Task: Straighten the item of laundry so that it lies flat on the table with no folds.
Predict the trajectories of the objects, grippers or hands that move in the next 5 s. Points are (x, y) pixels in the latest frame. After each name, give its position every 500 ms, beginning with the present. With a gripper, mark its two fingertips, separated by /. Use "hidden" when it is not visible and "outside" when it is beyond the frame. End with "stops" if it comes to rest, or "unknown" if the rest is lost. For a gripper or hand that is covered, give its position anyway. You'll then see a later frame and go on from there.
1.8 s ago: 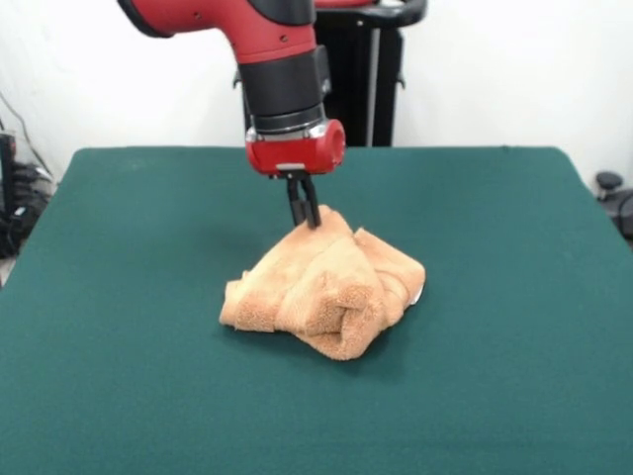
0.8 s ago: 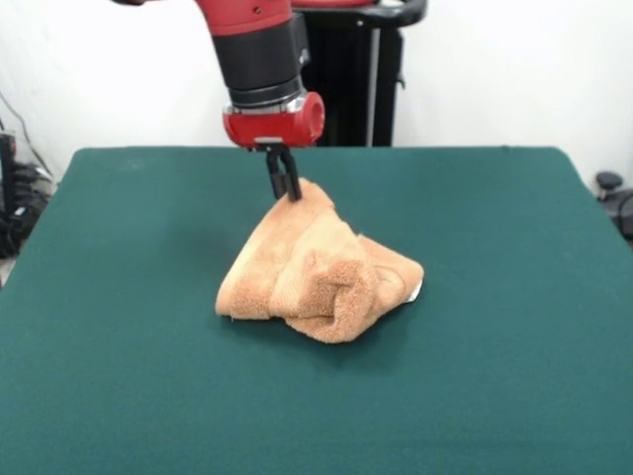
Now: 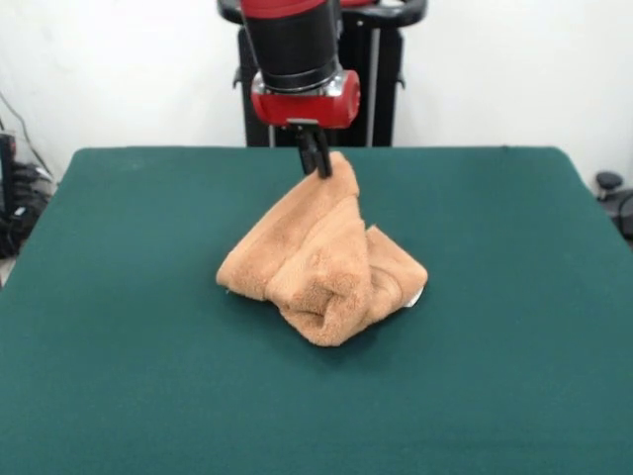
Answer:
orange towel: (321, 259) (322, 263) (319, 262) (322, 264) (327, 282) (329, 306) (328, 308) (329, 307) (330, 306) (337, 305) (358, 314)
gripper: (322, 174)/(322, 174) (319, 188)/(319, 188) (301, 189)/(301, 189) (305, 184)/(305, 184) (319, 212)/(319, 212) (323, 264)/(323, 264) (306, 285)/(306, 285) (312, 287)/(312, 287) (310, 298)/(310, 298) (335, 302)/(335, 302) (429, 307)/(429, 307)

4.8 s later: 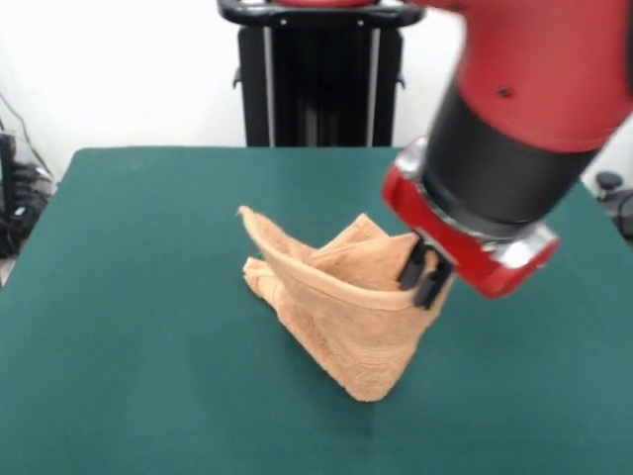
orange towel: (350, 304) (376, 336) (379, 344) (373, 347) (365, 352) (359, 356) (348, 356) stops
gripper: (373, 299)/(373, 299) (459, 326)/(459, 326) (460, 342)/(460, 342) (454, 340)/(454, 340) (429, 335)/(429, 335) (407, 330)/(407, 330) (417, 324)/(379, 295) (375, 300)/(339, 275) (351, 287)/(316, 263) (361, 293)/(325, 270) (387, 290)/(348, 268)

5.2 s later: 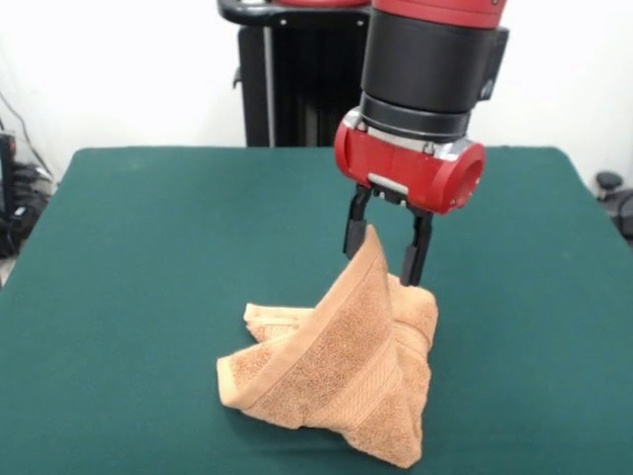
orange towel: (345, 354) (347, 356) (345, 356) (342, 352) (337, 335) (331, 291) (324, 239) (335, 226) (345, 206) (373, 204) (401, 217)
gripper: (398, 285)/(357, 264) (384, 273)/(373, 267) (377, 270)/(377, 270) (364, 270)/(364, 270) (346, 246)/(346, 246) (323, 158)/(323, 158) (311, 83)/(311, 83) (336, 55)/(336, 55) (330, 31)/(330, 31) (395, 12)/(395, 12) (471, 22)/(471, 22)

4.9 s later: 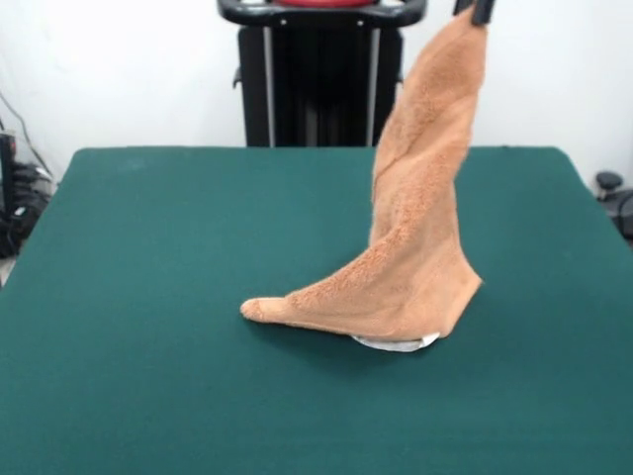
orange towel: (400, 215) (401, 232) (388, 254) (375, 257) (368, 252) (327, 246) (295, 251) (301, 257) (308, 256) (325, 251) (346, 242)
gripper: (468, 19)/(468, 19) (481, 60)/(481, 60) (472, 120)/(472, 120) (449, 126)/(449, 126) (406, 89)/(406, 89) (248, 68)/(248, 68) (227, 85)/(227, 85) (257, 95)/(257, 95) (281, 97)/(281, 97) (338, 87)/(338, 87) (394, 76)/(394, 76)

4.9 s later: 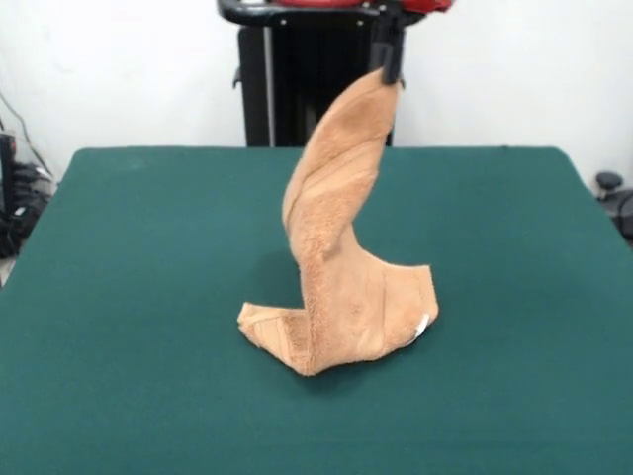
orange towel: (339, 247) (372, 223) (427, 186) (449, 169) (424, 174) (374, 177) (355, 166) (359, 153) (397, 184) (402, 199) (395, 191)
gripper: (372, 84)/(372, 84) (428, 46)/(428, 46) outside outside outside outside outside outside outside outside outside

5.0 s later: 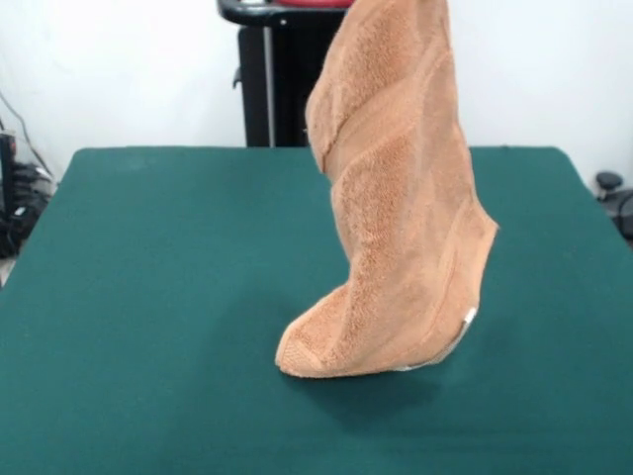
orange towel: (395, 190) (344, 176) (294, 187) (255, 183) (273, 207) (278, 200) (349, 192) (446, 190) (441, 185) (409, 184) (398, 184)

